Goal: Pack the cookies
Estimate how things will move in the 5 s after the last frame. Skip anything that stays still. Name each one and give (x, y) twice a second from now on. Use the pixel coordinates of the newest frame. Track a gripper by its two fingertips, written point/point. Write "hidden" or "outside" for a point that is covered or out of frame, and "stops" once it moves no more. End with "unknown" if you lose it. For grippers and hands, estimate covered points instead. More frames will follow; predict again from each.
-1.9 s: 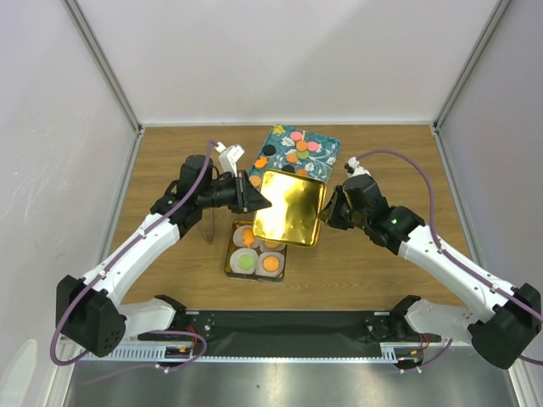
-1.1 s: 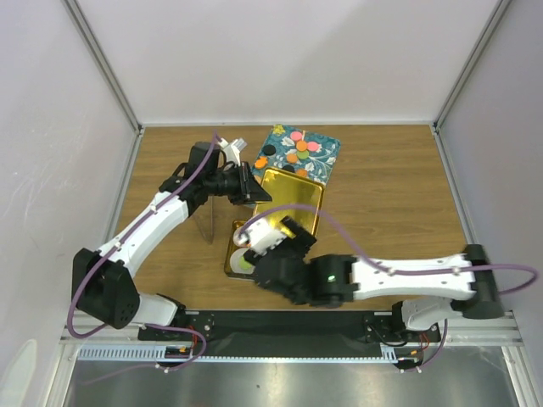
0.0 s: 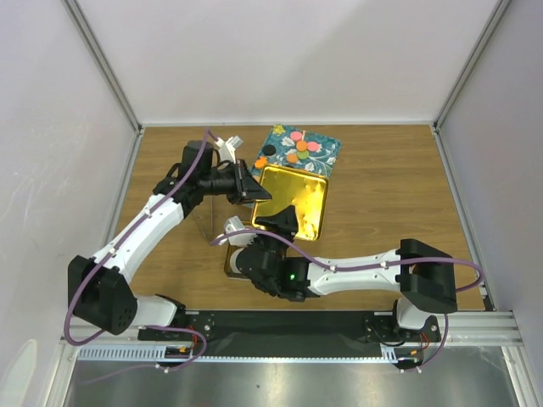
snowman tin lid with gold interior: (290, 202) (289, 196) (289, 192) (283, 197) (287, 206) (264, 223) (253, 229) (250, 235) (251, 240) (253, 243) (256, 244)
robot's left gripper: (269, 198)/(271, 197) (266, 195)/(271, 192) (249, 176)/(265, 169) (222, 153)/(240, 143) (212, 184)/(231, 176) (202, 217)/(224, 208) (201, 223)/(224, 215) (209, 235)/(231, 227) (218, 237)/(239, 230) (222, 237)/(243, 231) (224, 239)/(244, 233)
robot's right gripper: (284, 215)/(291, 205) (285, 208)/(286, 206) (286, 204)/(288, 202) (284, 216)/(286, 213) (288, 206)/(290, 206) (264, 222)/(265, 223) (255, 226)/(256, 227) (254, 232)/(255, 233) (255, 236)/(256, 237) (257, 239)/(258, 240) (262, 240)/(263, 241)

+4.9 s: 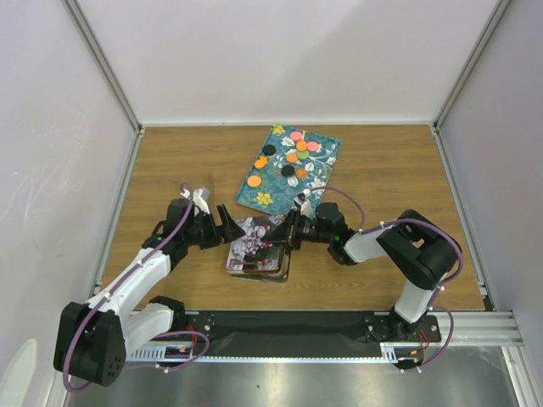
snowman tin lid with gold interior: (256, 244) (258, 246) (260, 247) (263, 247) (266, 248) (267, 249) stops
square tin with cookies in paper cups: (260, 252) (261, 253) (261, 253) (264, 252) (266, 252) (267, 252) stops
robot's left gripper: (224, 239)/(244, 232) (227, 243)/(247, 238) (233, 241)/(254, 237) (238, 241)/(259, 238) (240, 241)/(262, 239) (241, 240)/(263, 238) (241, 240)/(263, 238) (241, 245)/(263, 243) (242, 245)/(264, 243) (246, 247)/(268, 246) (247, 247)/(269, 246)
robot's right gripper: (261, 239)/(262, 241) (267, 241)/(268, 243) (278, 241)/(280, 244) (287, 240)/(289, 244) (296, 242)/(300, 247) (294, 241)/(304, 248) (285, 257)/(300, 262) (282, 273)/(298, 277) (281, 274)/(294, 278) (291, 268)/(302, 273) (289, 269)/(298, 273)

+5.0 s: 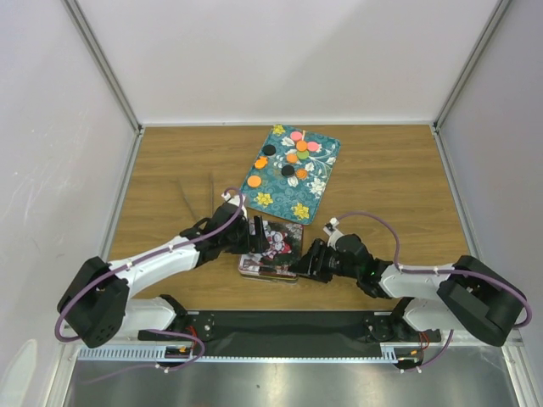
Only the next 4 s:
snowman tin lid with gold interior: (271, 250) (271, 251) (279, 253) (282, 255) stops
square tin with cookies in paper cups: (271, 253) (271, 253) (279, 256) (282, 258) stops
robot's left gripper: (246, 247)/(269, 246) (245, 245)/(268, 244) (254, 250)/(277, 249) (255, 251)/(278, 251) (255, 252)/(278, 252) (255, 253)/(278, 253) (244, 238)/(270, 240) (225, 213)/(252, 220) (214, 226)/(240, 235)
robot's right gripper: (289, 270)/(298, 274) (287, 271)/(295, 275) (303, 266)/(315, 271) (306, 259)/(307, 259) (284, 269)/(284, 269) (292, 286)/(292, 286) (299, 238)/(308, 238) (333, 202)/(357, 206) (354, 205)/(381, 212)

